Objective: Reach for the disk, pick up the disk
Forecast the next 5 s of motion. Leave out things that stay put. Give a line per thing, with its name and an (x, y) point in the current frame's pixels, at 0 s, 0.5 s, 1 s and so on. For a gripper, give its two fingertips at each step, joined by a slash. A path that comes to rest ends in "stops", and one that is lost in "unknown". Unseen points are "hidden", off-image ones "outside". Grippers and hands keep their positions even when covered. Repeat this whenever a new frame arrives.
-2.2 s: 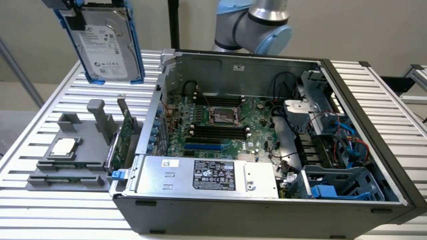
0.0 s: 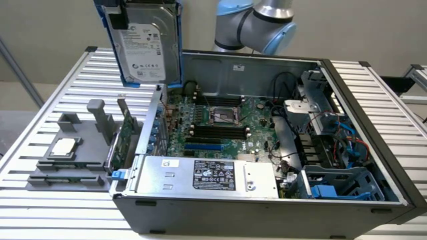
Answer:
hard drive in blue caddy: (145, 45) (156, 48) (167, 52) (178, 56) (189, 60) (198, 65) (207, 70) (225, 74) (243, 79) (260, 83) (278, 88)
gripper: (125, 20)/(123, 28) (138, 23)/(136, 31) (151, 26)/(149, 34) (162, 30)/(161, 38) (169, 35)/(169, 44) (177, 40)/(177, 50) (188, 45)/(188, 55) (204, 49)/(204, 60) (221, 53)/(223, 64) (239, 57)/(242, 68) (258, 61)/(262, 72)

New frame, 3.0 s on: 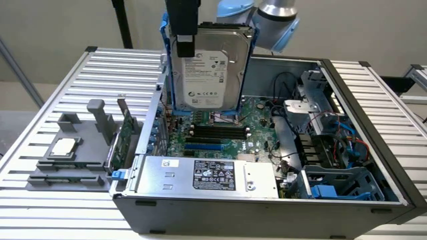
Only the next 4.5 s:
hard drive in blue caddy: (207, 70) (225, 74) (243, 79) (260, 83) (278, 88) (296, 92) (312, 96) (328, 100) (343, 106) (358, 111)
gripper: (188, 45)/(188, 55) (204, 49)/(204, 60) (221, 53)/(223, 64) (239, 57)/(242, 68) (258, 61)/(262, 72) (277, 65)/(282, 77) (297, 69)/(303, 82) (315, 74)/(323, 87) (334, 79)/(343, 93) (353, 85)/(363, 100)

